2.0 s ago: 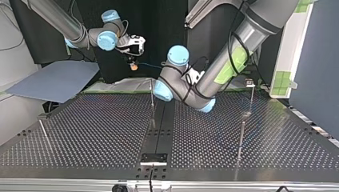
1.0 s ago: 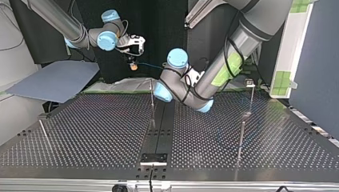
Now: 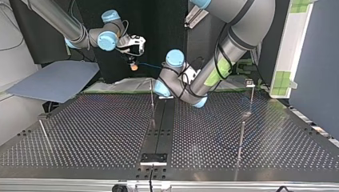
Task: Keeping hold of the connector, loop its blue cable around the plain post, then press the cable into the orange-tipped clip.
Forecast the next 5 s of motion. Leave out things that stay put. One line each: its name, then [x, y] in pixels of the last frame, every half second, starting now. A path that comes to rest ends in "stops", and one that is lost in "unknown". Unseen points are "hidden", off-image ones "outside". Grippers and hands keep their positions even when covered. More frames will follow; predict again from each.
robot's left gripper: [174, 80] [174, 75] [174, 74] [175, 74] [176, 70] [176, 70] [177, 70] [178, 69] [178, 74] [179, 74] [177, 78]

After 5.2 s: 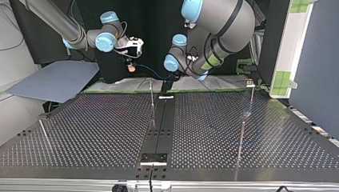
robot's left gripper: [177, 77] [177, 77] [171, 76] [172, 79] [172, 80] [170, 81] [168, 80] [168, 80] [168, 81] [166, 83] [165, 83]
robot's right gripper: [132, 67] [129, 68] [125, 69] [122, 68] [120, 68] [119, 68] [118, 68] [119, 68] [116, 70] stops

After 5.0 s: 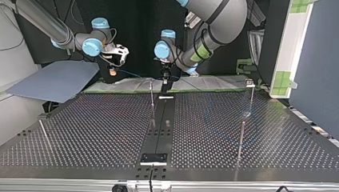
robot's left gripper: [165, 83] [166, 82] [167, 83] [167, 85] [167, 84] [167, 85] [170, 85] [170, 79] [170, 75] [172, 77] [169, 83]
robot's right gripper: [114, 71] [114, 71] [114, 72] [115, 74] [118, 74] [122, 75] [129, 76] [131, 78] [130, 70] [123, 68] [121, 69]

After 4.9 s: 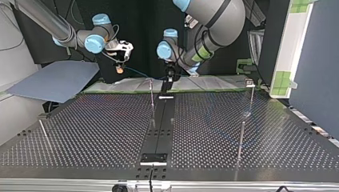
robot's left gripper: [170, 81] [169, 84] [172, 85] [175, 85] [176, 83] [176, 80] [177, 79] [174, 84] [172, 87] [172, 89] [169, 90]
robot's right gripper: [121, 68] [119, 69] [120, 71] [126, 72] [129, 74] [133, 70] [127, 67] [122, 68] [120, 69] [118, 70] [117, 71]

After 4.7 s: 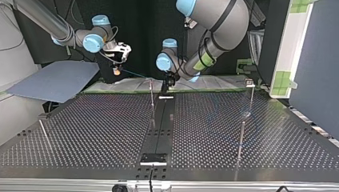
robot's left gripper: [171, 89] [168, 91] [166, 90] [166, 91] [166, 93] [167, 93] [167, 95] [167, 96] [167, 97] [169, 101] [169, 101]
robot's right gripper: [118, 70] [117, 71] [118, 73] [119, 74] [117, 77] [117, 76] [116, 82] [119, 85] [120, 87] [119, 90] [118, 92]

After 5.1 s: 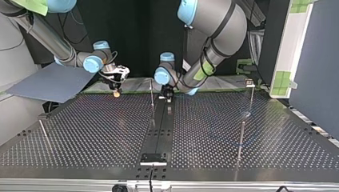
robot's left gripper: [169, 101] [171, 100] [169, 98] [170, 88] [170, 78] [160, 77] [155, 76] stops

